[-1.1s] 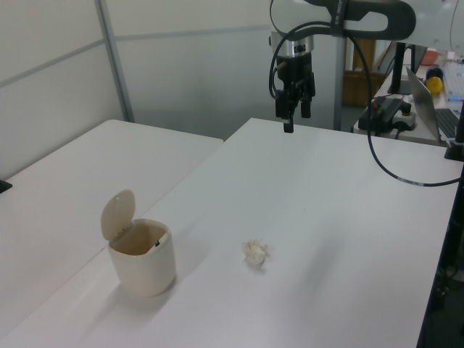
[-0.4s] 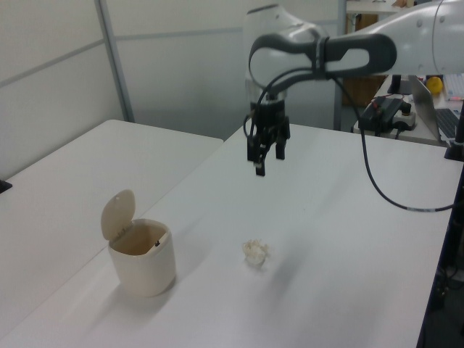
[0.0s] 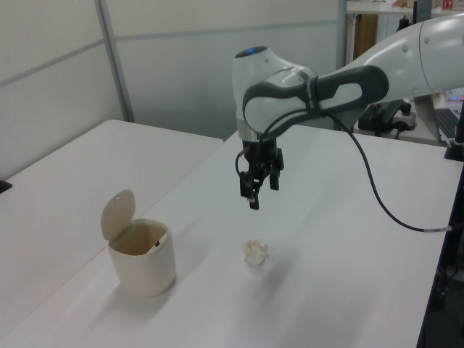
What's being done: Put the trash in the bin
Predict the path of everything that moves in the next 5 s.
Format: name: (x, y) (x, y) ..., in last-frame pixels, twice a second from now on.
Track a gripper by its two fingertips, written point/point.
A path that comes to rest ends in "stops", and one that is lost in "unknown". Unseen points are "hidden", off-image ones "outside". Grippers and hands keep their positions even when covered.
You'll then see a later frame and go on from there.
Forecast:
crumpled white paper ball: (255, 252) (255, 252) (255, 252) (255, 252) (256, 252) (246, 238) (214, 210) (181, 213) (165, 219) hidden hidden
gripper: (274, 191)/(255, 209) (271, 216)/(252, 236) (267, 236)/(247, 258) (267, 242)/(248, 265) (262, 249)/(253, 260) (247, 241)/(244, 244) (214, 213)/(211, 215) (178, 217)/(175, 219) (154, 237)/(146, 240) (154, 223)/(126, 232) (185, 191)/(152, 205)

